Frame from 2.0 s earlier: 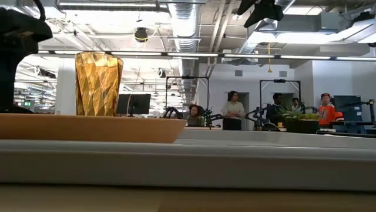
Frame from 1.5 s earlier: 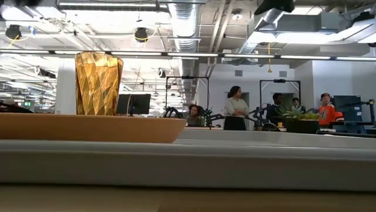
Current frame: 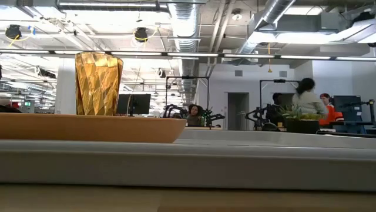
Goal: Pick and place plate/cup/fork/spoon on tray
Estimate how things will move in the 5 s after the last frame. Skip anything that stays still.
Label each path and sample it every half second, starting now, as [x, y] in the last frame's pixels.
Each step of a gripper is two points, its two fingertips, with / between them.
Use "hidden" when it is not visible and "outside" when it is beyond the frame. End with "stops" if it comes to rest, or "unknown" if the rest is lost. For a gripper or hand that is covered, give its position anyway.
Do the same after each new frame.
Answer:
fork with peach handle: hidden hidden hidden hidden [344, 35] [252, 18] [233, 9] [234, 12] [238, 15] [237, 9] [235, 3]
robot's left gripper: outside outside outside outside outside outside [213, 13]/outside [212, 20]/outside [213, 18]/[217, 11] [215, 17]/[215, 17] [220, 8]/[220, 8]
robot's right gripper: outside outside outside outside [324, 40]/[328, 43] [247, 17]/[250, 21] [227, 7]/[230, 12] [230, 11]/[233, 15] [237, 13]/[240, 18] [237, 10]/[241, 17] outside/[302, 4]

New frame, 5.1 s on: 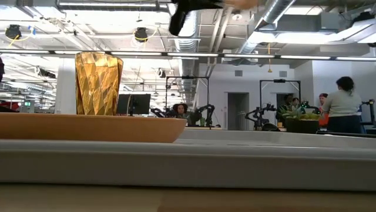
fork with peach handle: [235, 2] [260, 62] [259, 102] [253, 115] [253, 119] [252, 124] [249, 127] [244, 130] [239, 134] [240, 139] [241, 143]
robot's left gripper: [223, 7]/[223, 7] [250, 51]/[250, 51] [257, 71]/[257, 71] [253, 74]/[253, 74] [246, 88]/[246, 88] [247, 102]/[247, 102] [238, 115]/[240, 113] [231, 123]/[241, 113] [229, 126]/[244, 109] [232, 123]/[249, 104] [229, 122]/[247, 108]

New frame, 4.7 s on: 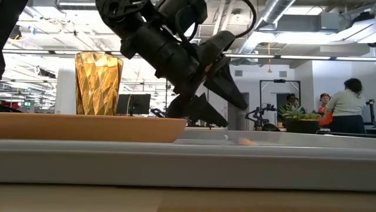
spoon with yellow handle: hidden hidden hidden hidden hidden [358, 118] [338, 101] [317, 82] [315, 79] [314, 75] [323, 62]
robot's left gripper: [227, 126]/[245, 111] [242, 110]/[258, 92] [262, 27]/outside [264, 9]/outside [264, 10]/outside [252, 35]/[265, 9] [262, 71]/[275, 47] [259, 80]/[273, 58] [263, 73]/[266, 67] [265, 69]/[265, 69] [269, 59]/[270, 59]
robot's right gripper: outside outside/[351, 2] outside outside outside outside [349, 102]/[352, 104] [320, 85]/[324, 87] [315, 81]/[319, 85] [313, 80]/[318, 84] outside

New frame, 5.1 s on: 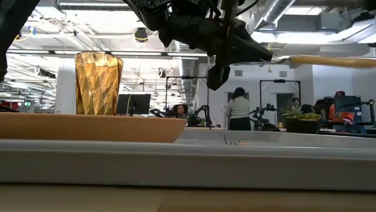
spoon with yellow handle: [323, 61] [304, 126] [300, 132] [298, 135] [289, 140] [283, 143] stops
robot's left gripper: [270, 57]/[270, 57] [272, 100]/[272, 100] [269, 118]/[269, 118] [266, 124]/[267, 123] [259, 132]/[265, 126] [264, 113]/[271, 101] outside outside outside [114, 34]/[114, 23] [111, 55]/[111, 46]
robot's right gripper: outside outside outside outside outside outside outside/[298, 21] outside outside/[282, 1] [282, 19]/[279, 40] [283, 40]/[281, 60]

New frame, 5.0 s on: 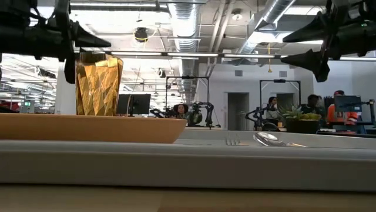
robot's left gripper: [111, 55]/[111, 46] [104, 49]/[104, 39] [103, 57]/[104, 48] [103, 61]/[104, 52] stops
robot's right gripper: [283, 40]/[281, 60] [283, 45]/[281, 64] [285, 69]/[286, 85] [286, 73]/[287, 89] stops

